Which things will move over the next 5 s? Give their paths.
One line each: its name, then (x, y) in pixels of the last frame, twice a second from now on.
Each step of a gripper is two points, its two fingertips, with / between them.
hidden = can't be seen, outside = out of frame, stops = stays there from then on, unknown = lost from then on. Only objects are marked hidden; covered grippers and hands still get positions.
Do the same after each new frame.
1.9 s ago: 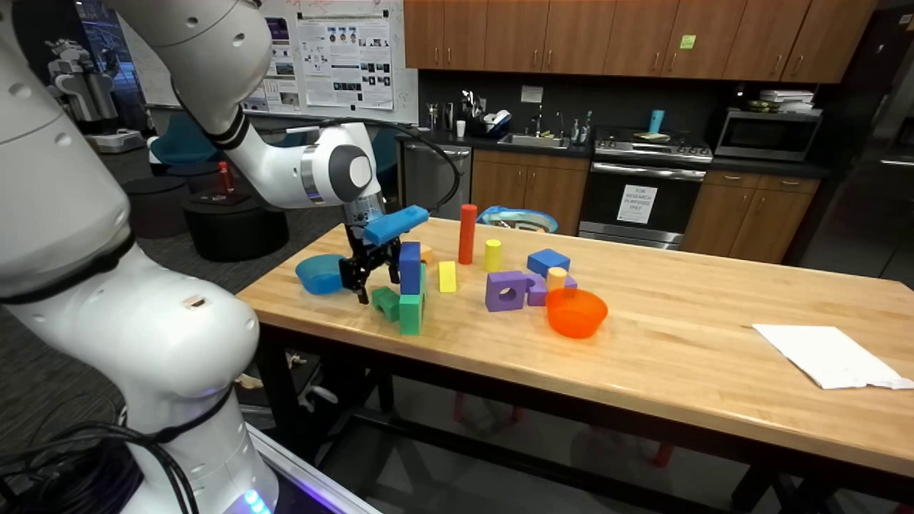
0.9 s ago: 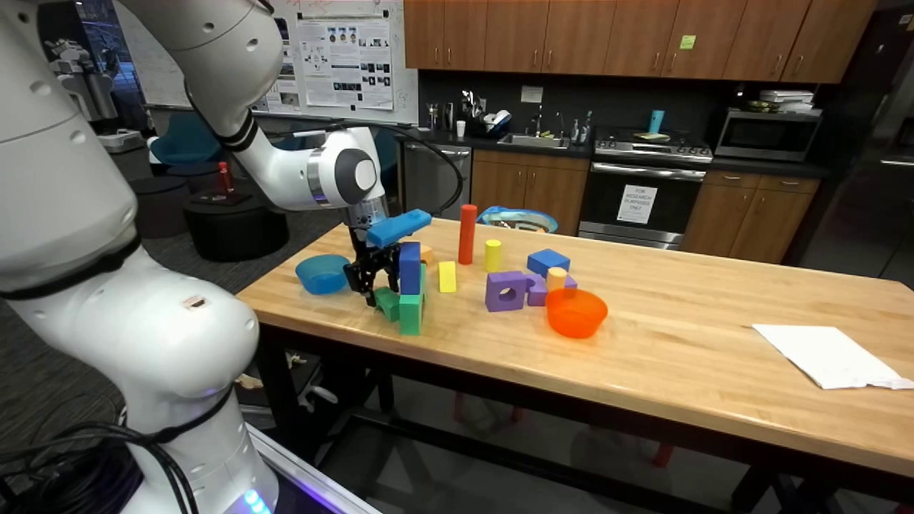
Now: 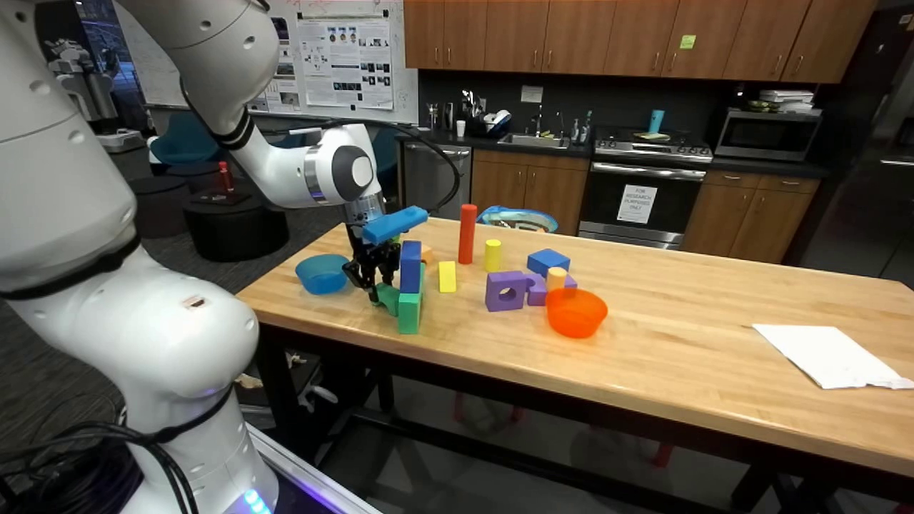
small green foam block: (390, 298) (378, 290) (375, 285) (365, 277) (353, 267) (341, 258) (328, 228) (338, 198) (366, 196) (375, 209) (386, 222)
gripper: (389, 293)/(377, 301) (376, 284)/(364, 292) (372, 279)/(359, 287) (370, 278)/(358, 286) (359, 268)/(347, 276) (341, 254)/(328, 263) (332, 222)/(317, 232) (346, 191)/(328, 200) (377, 191)/(356, 196) (388, 206)/(367, 209) (398, 219)/(379, 222)

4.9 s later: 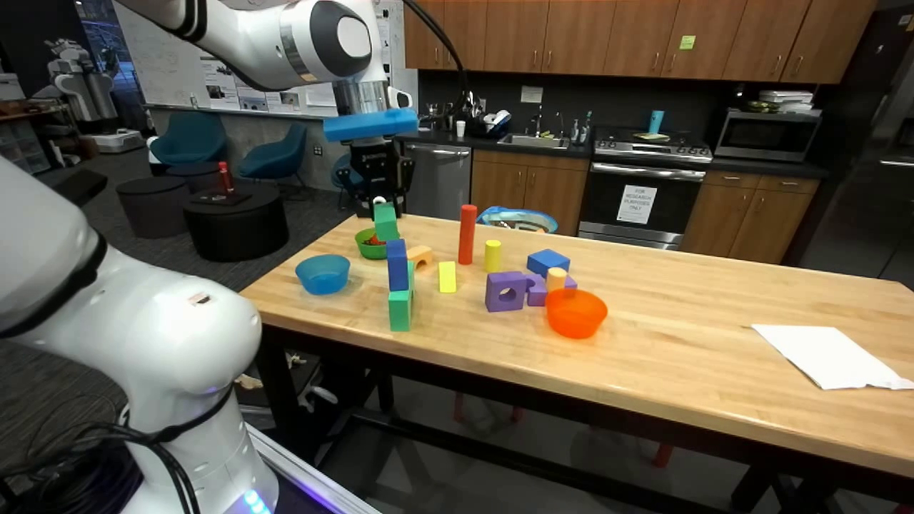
small green foam block: (386, 221) (391, 229) (394, 233) stops
gripper: (397, 218)/(378, 221) (403, 226)/(384, 229) (405, 229)/(385, 232) (405, 230)/(386, 233) (405, 230)/(386, 233) (407, 233)/(386, 235) (417, 227)/(376, 232) (417, 220)/(374, 226) (417, 207)/(374, 217) (420, 187)/(380, 201) (433, 164)/(394, 180)

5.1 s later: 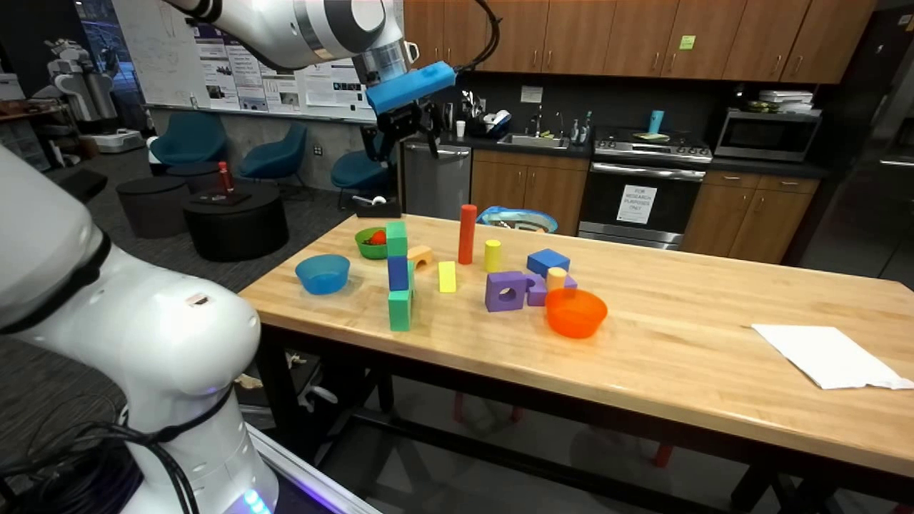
gripper: (435, 159)/(397, 176) (439, 157)/(402, 175) (441, 159)/(405, 177) (424, 188)/(386, 197) (418, 193)/(380, 198) (429, 198)/(391, 202) (426, 200)/(389, 198) (430, 199)/(394, 195) (436, 200)/(400, 196) (435, 201)/(399, 196) (451, 207)/(414, 205)

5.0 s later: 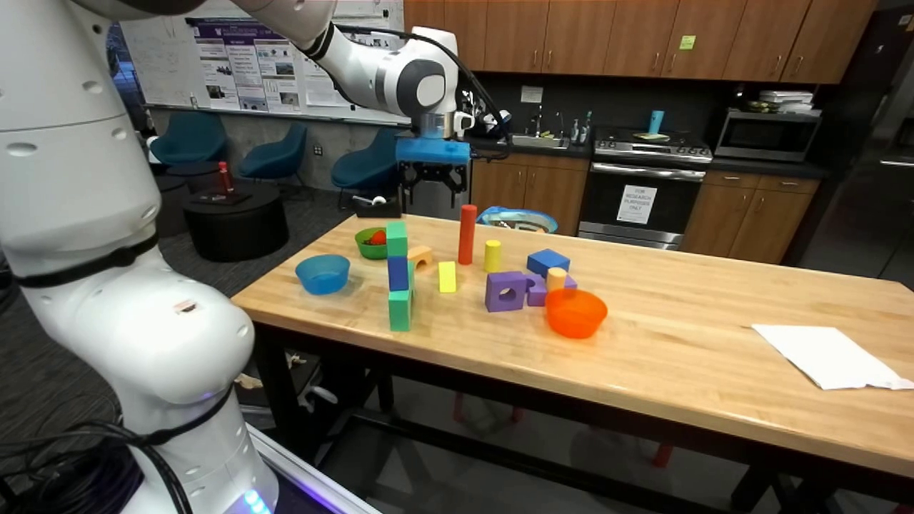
gripper: (451, 207)/(414, 205) (460, 230)/(423, 229) (470, 241)/(433, 245) (465, 245)/(428, 249) (464, 245)/(428, 250) (461, 250)/(425, 256) (460, 251)/(425, 257) (465, 250)/(430, 256) (466, 250)/(430, 257) (468, 260)/(432, 266) (463, 265)/(430, 271)

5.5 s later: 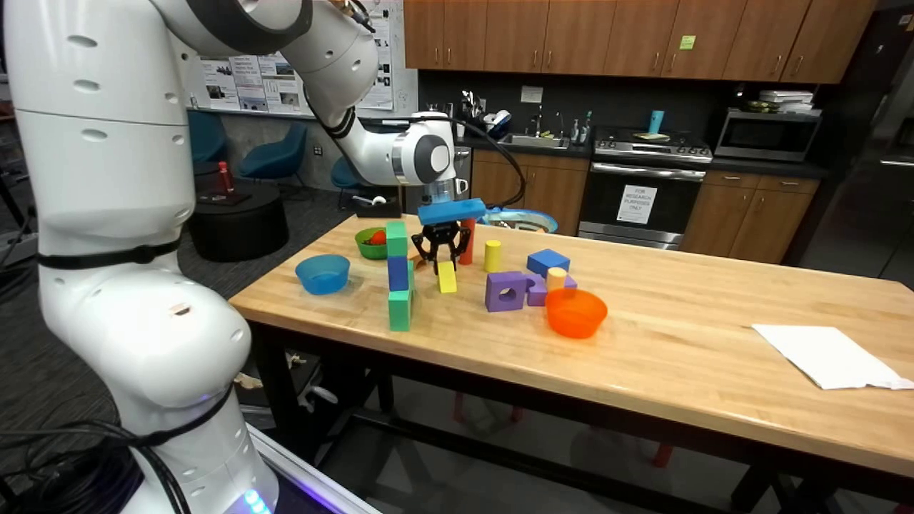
yellow rectangular block: (447, 277) (449, 267) (451, 257) (455, 244) (466, 223) (476, 197) (479, 180) (478, 185) (476, 189) (461, 193) (436, 195)
gripper: (453, 271)/(438, 274) (454, 269)/(439, 273) (457, 254)/(443, 259) (460, 239)/(445, 244) (473, 216)/(458, 222) (484, 187)/(467, 194) (490, 167)/(471, 175) (491, 173)/(472, 182) (488, 176)/(468, 187) (462, 192)/(443, 203) (440, 191)/(422, 202)

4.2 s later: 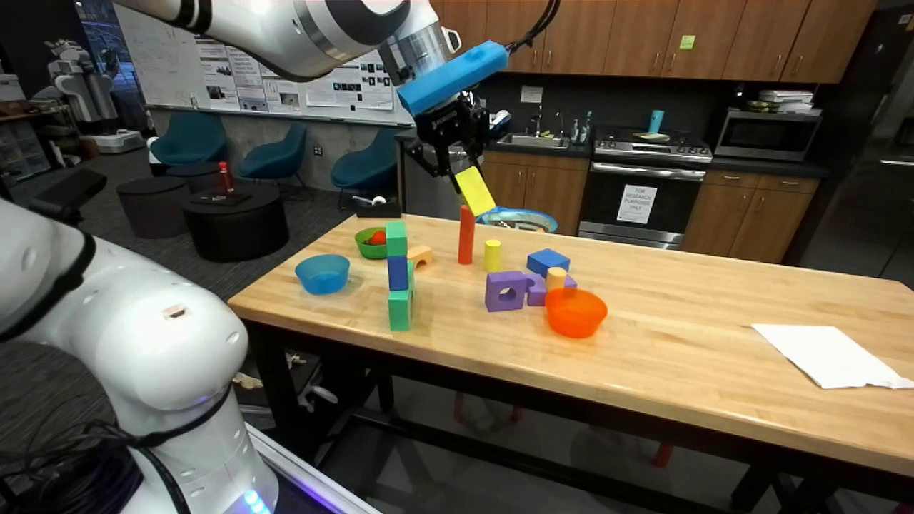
yellow rectangular block: (476, 191) (451, 194) (427, 196) (404, 198) (386, 193) (369, 189) (366, 190) (376, 196) (384, 202) (389, 209) (392, 214)
gripper: (479, 182)/(460, 193) (454, 191)/(435, 202) (430, 193)/(411, 203) (411, 188)/(391, 198) (388, 192)/(367, 200) (374, 182)/(352, 189) (379, 183)/(357, 187) (387, 192)/(366, 195) (395, 198)/(374, 201) (400, 204)/(380, 208) (402, 210)/(382, 213)

